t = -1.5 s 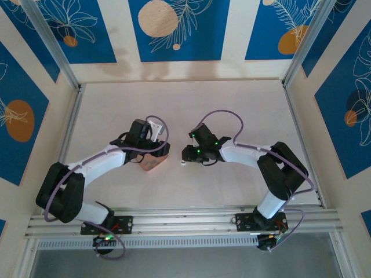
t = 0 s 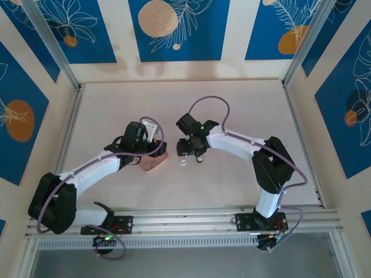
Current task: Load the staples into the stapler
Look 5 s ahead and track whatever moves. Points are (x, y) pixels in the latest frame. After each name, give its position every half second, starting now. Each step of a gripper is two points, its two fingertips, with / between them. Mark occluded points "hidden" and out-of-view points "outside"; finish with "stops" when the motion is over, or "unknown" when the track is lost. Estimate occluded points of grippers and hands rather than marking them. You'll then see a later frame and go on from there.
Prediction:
pink tray with staples: (148, 151) (148, 151) (148, 151) (148, 151) (148, 151) (148, 151) (148, 151) (153, 148) (165, 149) stops
robot's left gripper: (155, 142)/(165, 145) (154, 143)/(163, 145) (152, 142)/(162, 145) (151, 143)/(161, 146) (148, 143)/(159, 145) (126, 153)/(140, 147) (126, 157)/(139, 150) (137, 145)/(149, 140) (151, 143)/(164, 140) (137, 127)/(153, 126) (109, 131)/(132, 132)
robot's right gripper: (182, 152)/(192, 151) (180, 158)/(190, 157) (182, 159)/(187, 158) (188, 159)/(192, 159) (187, 157)/(196, 156) (188, 146)/(198, 146) (189, 147)/(200, 147) (193, 147)/(204, 148) (197, 148)/(208, 149) (210, 140)/(221, 141) (228, 128)/(247, 131)

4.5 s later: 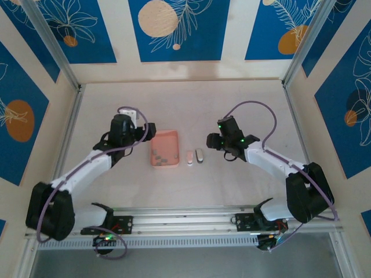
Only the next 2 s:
robot's left gripper: (137, 127)/(153, 126) (109, 131)/(131, 132) (112, 138)/(133, 140) (110, 133)/(131, 135) (108, 132)/(128, 132)
robot's right gripper: (210, 140)/(221, 141) (229, 128)/(248, 131) (237, 130)/(257, 132) (236, 130)/(255, 131) (234, 130)/(252, 129)

